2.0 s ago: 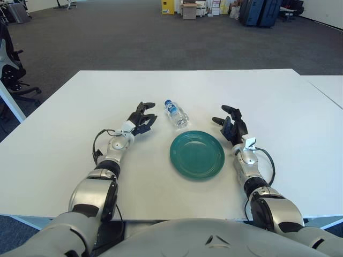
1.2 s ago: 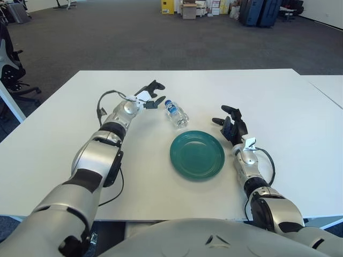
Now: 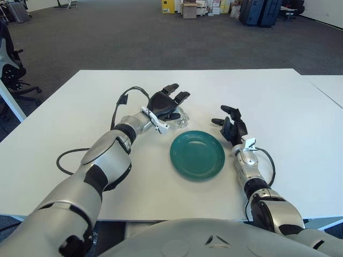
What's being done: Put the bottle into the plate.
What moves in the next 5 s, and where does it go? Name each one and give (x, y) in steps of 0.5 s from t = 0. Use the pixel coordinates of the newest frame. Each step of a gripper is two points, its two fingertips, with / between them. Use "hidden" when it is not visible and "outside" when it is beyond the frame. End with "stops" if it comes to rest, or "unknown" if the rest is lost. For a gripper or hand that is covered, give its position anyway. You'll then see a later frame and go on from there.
clear plastic bottle with blue cap: (177, 115) (177, 115) (177, 115) (176, 114) (174, 111) (173, 110) (173, 110) stops
left gripper: (180, 115)/(189, 94) (182, 123)/(195, 102) (173, 132)/(190, 114) (174, 132)/(190, 114) (176, 131)/(186, 111) (176, 130)/(184, 110) (178, 128)/(185, 108) (177, 123)/(186, 105) (173, 118)/(182, 100) (171, 115)/(180, 98) (169, 113)/(178, 96)

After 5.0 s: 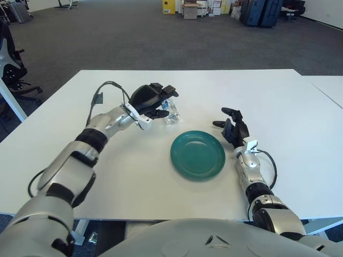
clear plastic bottle with blue cap: (170, 111) (170, 110) (171, 110) (171, 110) (171, 111) (169, 111) (169, 112) (169, 112) (168, 117) (167, 123) (167, 127)
left gripper: (169, 113)/(178, 96) (174, 117)/(177, 99) (176, 120)/(177, 102) (178, 122)/(178, 103) (176, 124)/(178, 104) (172, 127)/(177, 105) (170, 127)/(177, 107) (170, 127)/(177, 107) (166, 132)/(177, 112) (162, 139)/(178, 118) (159, 144)/(178, 122)

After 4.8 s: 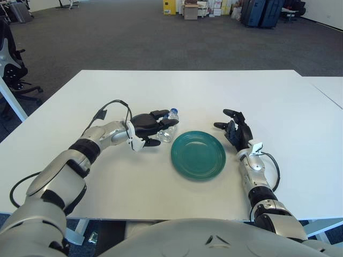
clear plastic bottle with blue cap: (167, 126) (166, 128) (164, 130) (163, 127) (163, 124) (164, 124) (164, 124) (164, 124) (162, 124) (156, 123) (151, 123)
left gripper: (160, 143)/(178, 122) (158, 146)/(176, 123) (156, 148)/(174, 123) (157, 145)/(173, 120) (159, 142)/(173, 118) (164, 140)/(177, 115) (169, 131)/(182, 105) (174, 123)/(188, 96) (178, 116)/(181, 90) (175, 116)/(166, 94) (169, 117)/(156, 98)

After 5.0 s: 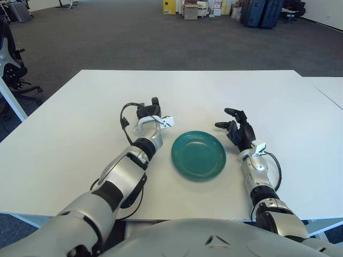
clear plastic bottle with blue cap: (151, 123) (151, 122) (152, 121) (148, 120) (144, 119) (143, 118) (143, 117) (144, 117) (146, 117) (150, 121) (154, 126)
left gripper: (169, 117)/(156, 98) (170, 114)/(156, 94) (170, 112)/(155, 94) (163, 119)/(149, 100) (157, 125)/(143, 105) (155, 124)/(141, 106) (153, 122)/(140, 105) (151, 125)/(144, 105) (149, 127)/(148, 104) (151, 131)/(153, 109) (154, 135)/(159, 113)

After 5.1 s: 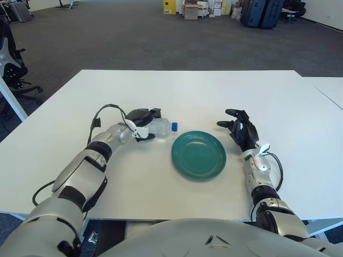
clear plastic bottle with blue cap: (155, 127) (163, 123) (171, 120) (177, 116) (195, 118) (200, 131) (202, 142) (199, 149) (199, 152) (199, 153) (197, 157)
left gripper: (154, 136)/(160, 114) (163, 134)/(168, 110) (172, 131)/(176, 107) (179, 128)/(183, 104) (191, 130)/(202, 106) (192, 139)/(206, 118) (192, 148)/(209, 129) (189, 154)/(206, 136) (189, 158)/(206, 140) (189, 160)/(206, 142) (186, 163)/(206, 147)

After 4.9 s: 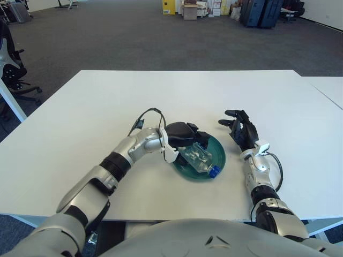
left gripper: (186, 164)/(206, 147) (187, 160)/(207, 146) (187, 153)/(207, 140) (185, 131)/(198, 116) (175, 104)/(179, 90) (157, 104)/(154, 96) (151, 110)/(149, 100) (147, 115)/(145, 103) (151, 118)/(148, 101) (153, 119)/(150, 99) (153, 120)/(151, 100)
right gripper: (218, 122)/(225, 112) (218, 121)/(225, 112) (218, 121)/(225, 111) (218, 121)/(225, 111) (218, 122)/(225, 111) (217, 123)/(225, 111) (219, 119)/(227, 110) (222, 116)/(229, 109) (225, 115)/(231, 108) (228, 115)/(234, 108) (232, 117)/(236, 111)

